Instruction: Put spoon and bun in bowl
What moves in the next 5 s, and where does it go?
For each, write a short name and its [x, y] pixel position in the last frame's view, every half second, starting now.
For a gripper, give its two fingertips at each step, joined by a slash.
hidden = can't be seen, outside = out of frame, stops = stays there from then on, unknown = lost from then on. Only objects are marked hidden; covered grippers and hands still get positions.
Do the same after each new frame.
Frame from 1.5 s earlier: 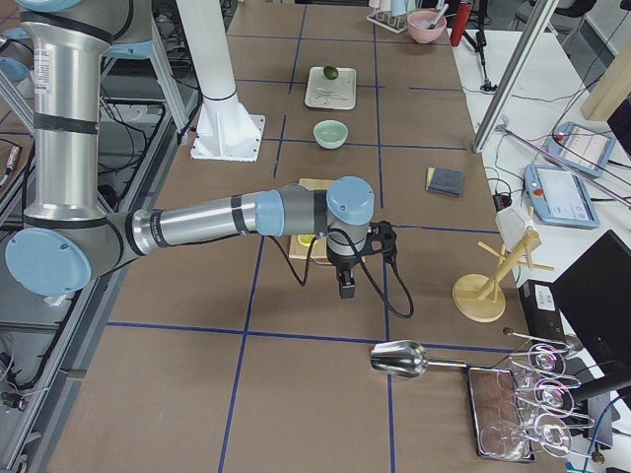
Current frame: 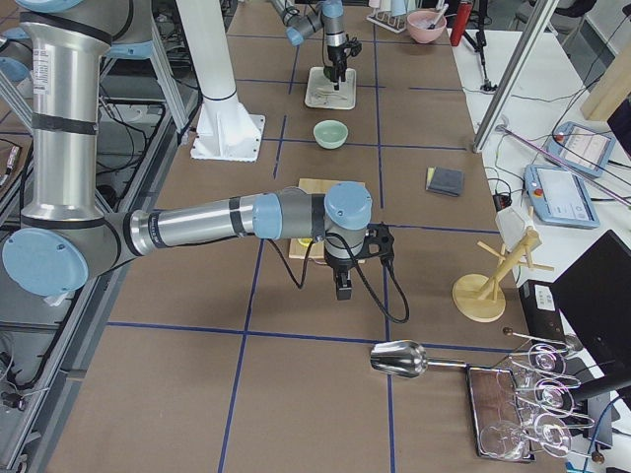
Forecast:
white spoon: [330, 94] [330, 94] [330, 94] [330, 96] [329, 105] [330, 115] [333, 124] [338, 134] stops
left gripper: [336, 90]/[336, 85] [336, 97]/[336, 92] [337, 98]/[337, 94] [338, 100]/[338, 97] [338, 109]/[338, 106] [338, 117]/[338, 114] [342, 126]/[342, 123] [346, 126]/[346, 121] [351, 109]/[351, 104] [351, 88]/[351, 83] [351, 75]/[351, 71]
right gripper: [343, 300]/[343, 294] [343, 300]/[343, 294] [344, 299]/[344, 293] [344, 298]/[344, 292] [344, 296]/[344, 290] [344, 294]/[344, 288] [345, 291]/[345, 285] [344, 282]/[344, 275] [344, 254]/[344, 247] [336, 228]/[336, 221] [330, 212]/[330, 205]

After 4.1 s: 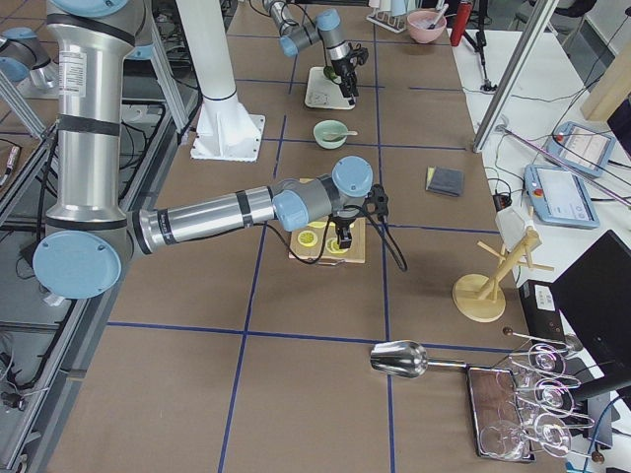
white bun: hidden [334, 200] [334, 200] [334, 200] [334, 200] [333, 191] [330, 165] [327, 140] [325, 130] stops
left gripper: [352, 105]/[352, 101] [351, 84]/[351, 79] [351, 75]/[351, 70] [350, 74]/[350, 69] [349, 73]/[349, 68] [348, 70]/[348, 65] [345, 62]/[345, 58] [341, 54]/[341, 50] stops
right gripper: [344, 248]/[344, 241] [333, 222]/[333, 215] [330, 212]/[330, 205] [331, 210]/[331, 203] [331, 208]/[331, 201] [330, 198]/[330, 191] [328, 171]/[328, 164] [326, 144]/[327, 138] [325, 135]/[326, 128] [323, 137]/[324, 129] [325, 156]/[326, 148]

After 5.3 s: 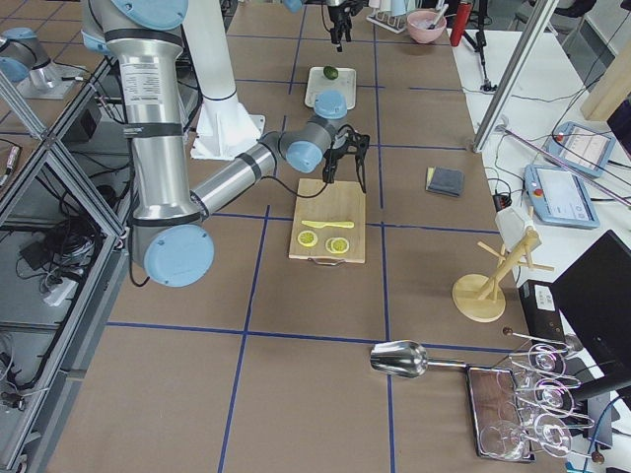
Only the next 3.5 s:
right gripper: [328, 183]/[329, 176] [328, 255]/[329, 248] [329, 321]/[329, 314] [332, 318]/[332, 312] [335, 316]/[335, 309] [336, 315]/[336, 308] [346, 313]/[346, 306] [354, 310]/[354, 304]

